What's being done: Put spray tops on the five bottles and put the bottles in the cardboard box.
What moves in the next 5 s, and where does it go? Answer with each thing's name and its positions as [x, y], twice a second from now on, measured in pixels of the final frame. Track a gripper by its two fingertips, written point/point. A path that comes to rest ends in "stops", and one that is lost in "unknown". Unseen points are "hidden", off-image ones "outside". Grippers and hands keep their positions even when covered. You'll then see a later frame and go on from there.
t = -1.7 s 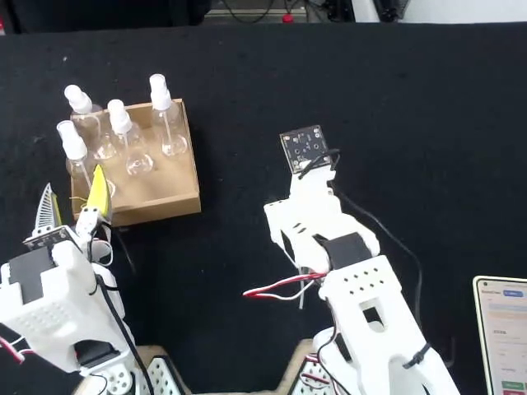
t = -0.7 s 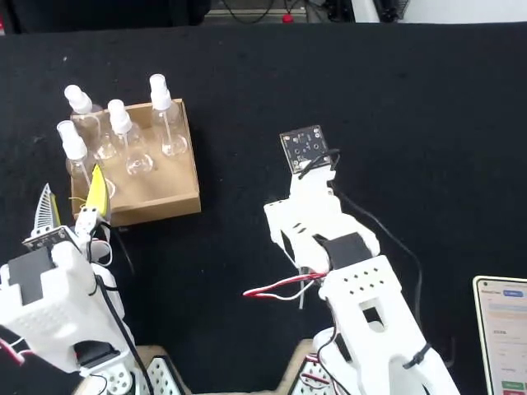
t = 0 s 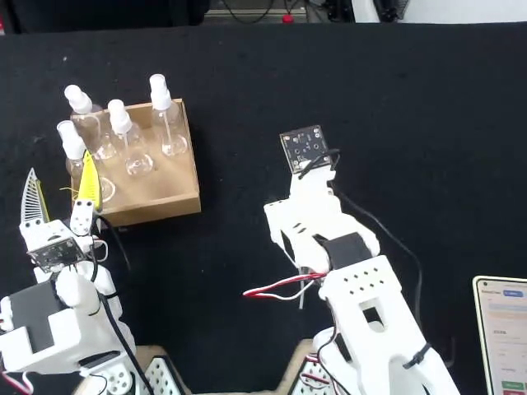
left gripper: [32, 167]/[86, 150] [9, 156]/[70, 134] [0, 165]/[55, 124] [0, 181]/[45, 129] [0, 158]/[56, 126] [65, 171]/[120, 159] [130, 185]/[184, 192] [191, 202]/[240, 225] [252, 207]/[295, 238] [291, 209]/[329, 241] [308, 203]/[347, 233]
right gripper: [285, 230]/[317, 222] [285, 230]/[317, 222] [285, 230]/[317, 222] [285, 230]/[317, 222] [285, 230]/[317, 222] [316, 221]/[350, 218] [348, 211]/[382, 213] [378, 218]/[412, 226] [390, 225]/[422, 235] [397, 228]/[428, 239] [419, 239]/[448, 255]

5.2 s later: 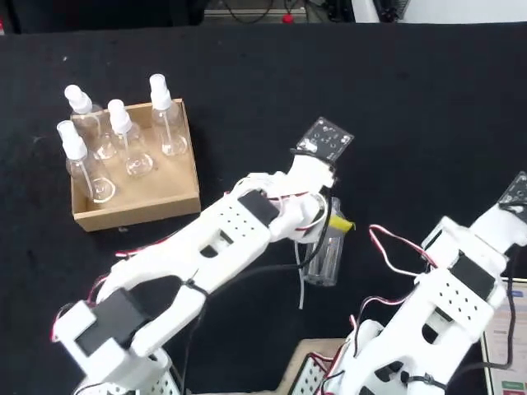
clear plastic bottle: [325, 244] [319, 245] [312, 246] [311, 248] [313, 252] [309, 249] [302, 239] [280, 214] [223, 201] [171, 184] [151, 179]
white spray top with tube: [297, 239] hidden hidden hidden hidden hidden [270, 231] [278, 235] stops
left gripper: [313, 197]/[354, 226] [312, 205]/[352, 233] [312, 212]/[349, 240] [312, 218]/[350, 245] [311, 226]/[347, 251] [306, 229]/[338, 252] [303, 224]/[330, 246] [285, 198]/[314, 220] [222, 180]/[258, 201] [160, 174]/[201, 183] [136, 174]/[179, 178]
right gripper: [431, 246]/[459, 264] [429, 247]/[457, 265] [428, 248]/[456, 266] [427, 249]/[455, 267] [427, 249]/[455, 267] [427, 249]/[455, 267] [427, 249]/[455, 267] [418, 244]/[447, 260] [369, 221]/[404, 227] [314, 201]/[350, 200] [288, 199]/[324, 198]

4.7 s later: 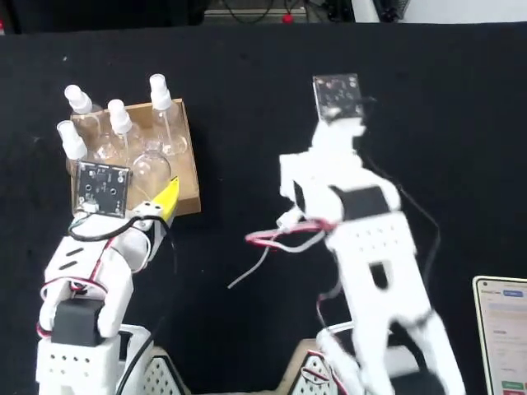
clear plastic bottle: [151, 178] [152, 180] [153, 183] [153, 183] [156, 186] [203, 194] [214, 218] [216, 250] [219, 276] [225, 280] [231, 283]
white spray top with tube: [278, 235] [278, 235] [278, 235] [279, 244] [306, 174] [302, 105] [348, 119] [352, 164] [357, 200] [362, 201] [368, 201]
left gripper: [136, 171]/[178, 176] [136, 175]/[180, 179] [137, 179]/[182, 182] [137, 179]/[182, 182] [140, 183]/[184, 186] [190, 179]/[234, 191] [205, 203]/[243, 223] [213, 233]/[246, 253] [221, 256]/[250, 277] [229, 257]/[259, 278] [237, 258]/[267, 279]
right gripper: [291, 193]/[328, 189] [285, 203]/[321, 204] [280, 211]/[315, 216] [279, 216]/[298, 221] [299, 148]/[319, 148] [292, 59]/[324, 56] [339, 71]/[373, 72] [348, 125]/[375, 127] [357, 169]/[378, 172] [363, 170]/[385, 174] [370, 171]/[391, 176]

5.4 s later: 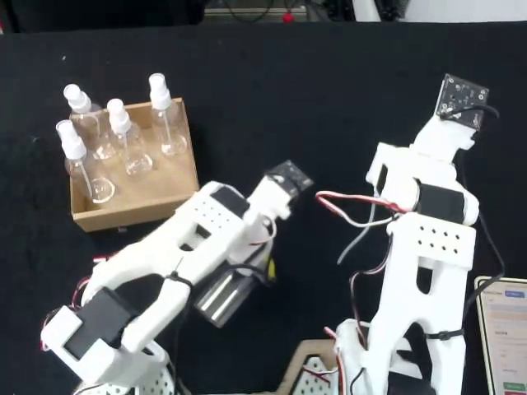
clear plastic bottle: [236, 286] [236, 286] [234, 284] [218, 285] [219, 274] [217, 256] [216, 228] [221, 206] stops
white spray top with tube: [372, 202] [372, 202] [372, 202] [372, 202] [373, 202] [365, 186] [337, 143] [296, 94] [282, 81] [265, 94] [254, 103]
left gripper: [243, 258]/[274, 279] [238, 256]/[273, 282] [236, 257]/[268, 279] [231, 252]/[259, 273] [231, 240]/[261, 262] [222, 223]/[258, 246] [213, 194]/[252, 219] [217, 170]/[259, 194] stops
right gripper: [375, 171]/[396, 177] [375, 171]/[396, 177] [375, 171]/[396, 177] [375, 171]/[396, 177] [375, 171]/[396, 176] [367, 149]/[391, 154] [337, 98]/[365, 101] [294, 46]/[324, 50] [276, 32]/[309, 34] [255, 47]/[291, 46] [242, 57]/[279, 53]

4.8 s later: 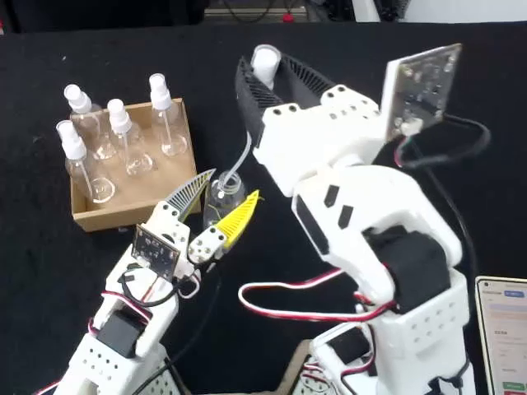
clear plastic bottle: [224, 203] [224, 203] [224, 203] [224, 204] [223, 204] [209, 209] [206, 215] [229, 224] [235, 228] stops
white spray top with tube: [254, 102] [253, 104] [249, 111] [240, 139] [231, 167] [224, 185] [234, 180] [275, 179] [285, 179] [285, 179] hidden
left gripper: [216, 169]/[259, 190] [216, 169]/[259, 190] [216, 169]/[258, 190] [215, 169]/[257, 191] [214, 170]/[256, 192] [215, 171]/[249, 186] [218, 171]/[242, 185] [234, 197]/[259, 212] [228, 211]/[263, 240] [240, 214]/[273, 244] [249, 209]/[280, 239]
right gripper: [243, 56]/[280, 53] [241, 59]/[277, 53] [237, 68]/[272, 61] [227, 105]/[259, 96] [217, 142]/[246, 131] [215, 166]/[245, 151] [237, 164]/[277, 139] [309, 154]/[355, 146] [338, 166]/[379, 169] [378, 172]/[412, 183] [381, 172]/[413, 183]

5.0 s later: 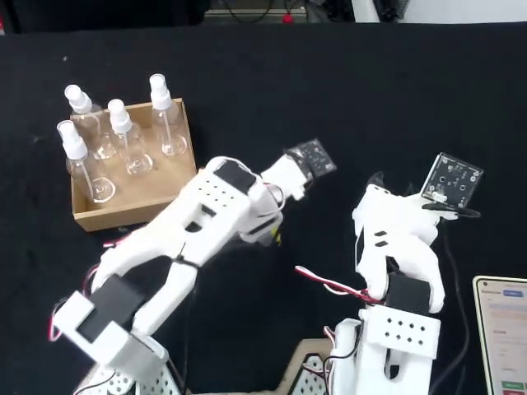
clear plastic bottle: [235, 228] [233, 225] [232, 226] [231, 226] [230, 227] [231, 233] [233, 241] [224, 254] [211, 263] [214, 258] [214, 258]
left gripper: [249, 209]/[280, 239] [242, 207]/[269, 235] [239, 208]/[263, 239] [235, 210]/[256, 243] [232, 212]/[250, 248] [234, 216]/[252, 250] [238, 220]/[256, 251] [230, 232]/[252, 258] [215, 242]/[244, 265] [217, 236]/[245, 258] [217, 236]/[245, 258]
right gripper: [381, 172]/[413, 183] [381, 172]/[413, 183] [381, 172]/[413, 183] [381, 172]/[413, 183] [381, 172]/[413, 183] [381, 172]/[413, 183] [381, 172]/[413, 183] [379, 168]/[412, 179] [355, 161]/[389, 171] [308, 159]/[343, 167] [289, 160]/[323, 168]

